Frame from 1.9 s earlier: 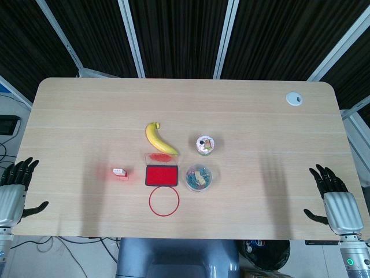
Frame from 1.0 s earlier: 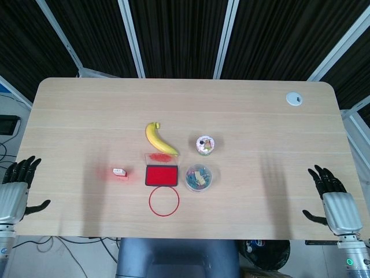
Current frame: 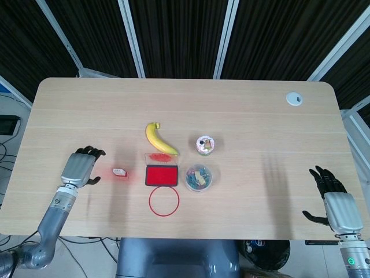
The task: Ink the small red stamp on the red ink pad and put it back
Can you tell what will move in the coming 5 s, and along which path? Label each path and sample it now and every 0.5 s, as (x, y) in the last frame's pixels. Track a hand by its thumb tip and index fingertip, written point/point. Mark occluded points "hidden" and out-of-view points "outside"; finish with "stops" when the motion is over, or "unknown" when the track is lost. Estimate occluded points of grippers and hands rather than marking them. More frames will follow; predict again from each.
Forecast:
small red and white stamp: (120, 173) (120, 173) (120, 173) (120, 173) (120, 173) (123, 171) (133, 170) (146, 170) (155, 171) (158, 173) (158, 174)
left robot hand: (99, 178)/(105, 154) (114, 177)/(120, 159) (119, 178)/(123, 165) (119, 177)/(123, 168) (120, 176)/(123, 169) (123, 174)/(125, 167) (133, 173)/(136, 166) (146, 173)/(149, 165) (155, 174)/(160, 165) (159, 175)/(164, 166) (159, 177)/(165, 167)

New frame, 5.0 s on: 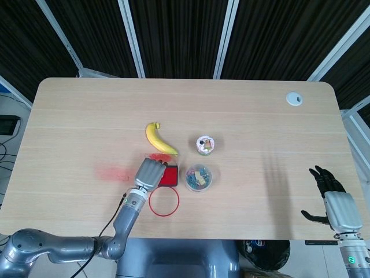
small red and white stamp: (158, 174) (158, 174) (158, 174) (158, 174) (158, 173) (147, 168) (125, 168) (118, 171) (119, 173) stops
left robot hand: (159, 177)/(165, 167) (159, 177)/(165, 167) (159, 177)/(165, 167) (159, 177)/(165, 167) (158, 175)/(165, 165) (147, 171)/(153, 160) (126, 171)/(129, 160) (119, 174)/(123, 163) (121, 176)/(124, 165) stops

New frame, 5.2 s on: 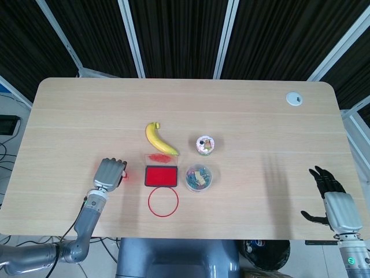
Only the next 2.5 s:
left robot hand: (122, 177)/(125, 166) (121, 177)/(124, 166) (119, 178)/(123, 165) (114, 179)/(118, 159) (94, 179)/(97, 144) (60, 191)/(53, 153)

